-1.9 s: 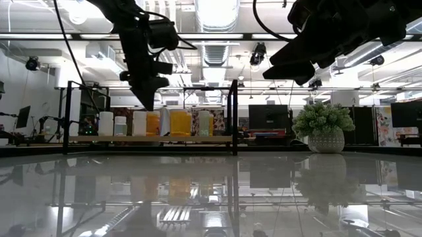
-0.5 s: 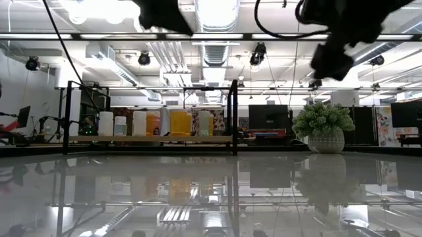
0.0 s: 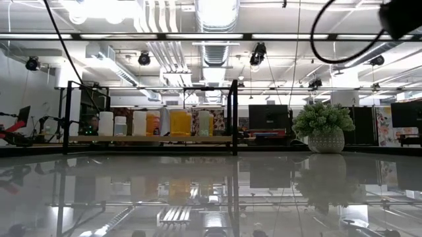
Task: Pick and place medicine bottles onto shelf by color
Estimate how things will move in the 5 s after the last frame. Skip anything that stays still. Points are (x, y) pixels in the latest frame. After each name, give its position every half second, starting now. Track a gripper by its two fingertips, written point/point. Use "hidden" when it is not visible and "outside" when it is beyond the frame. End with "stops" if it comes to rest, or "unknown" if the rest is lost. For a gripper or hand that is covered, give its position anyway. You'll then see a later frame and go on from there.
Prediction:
clear pill bottle with white cap: hidden hidden hidden (404, 121) (262, 107) (244, 124) (236, 142) stops
robot's left gripper: outside outside outside outside outside outside outside outside outside (245, 76)/(251, 70) (232, 107)/(236, 103)
robot's right gripper: outside outside outside outside (270, 100)/(268, 106) (241, 123)/(241, 125) (235, 121)/(235, 124) (279, 84)/(272, 89) (315, 37)/(301, 48) (328, 20)/(312, 33) (327, 32)/(312, 44)

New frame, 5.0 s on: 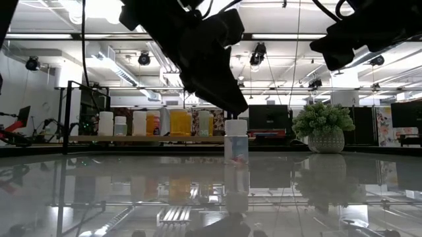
clear pill bottle with white cap: (236, 142) (236, 142) (236, 142) (234, 139) (226, 123) (171, 55) (124, 80) (125, 108) (125, 113) (124, 118) (123, 123)
robot's left gripper: (232, 107)/(236, 103) (232, 113)/(236, 110) (232, 118)/(237, 115) (234, 131)/(239, 130) (225, 112)/(228, 110) (173, 51)/(177, 50) (125, 75)/(132, 77) (124, 102)/(132, 103) (121, 109)/(130, 110) (120, 114)/(129, 116) (121, 114)/(130, 115)

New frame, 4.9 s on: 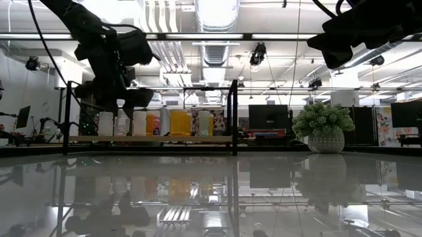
robot's left gripper: (121, 114)/(130, 115) (118, 113)/(133, 116) (130, 88)/(144, 87) (141, 13)/(132, 2) (106, 10)/(100, 6) (92, 20)/(92, 20) (91, 45)/(91, 45) (92, 59)/(92, 59) (92, 71)/(92, 71) (92, 80)/(92, 80) (92, 85)/(92, 85)
robot's right gripper: (323, 27)/(309, 40) (323, 27)/(310, 40) (323, 28)/(309, 40) (323, 19)/(308, 27) (311, 13)/(300, 18) (330, 22)/(319, 26) (340, 10)/(331, 14) (348, 6)/(343, 9) (347, 7)/(344, 8) (328, 70)/(326, 71) (332, 68)/(330, 69)

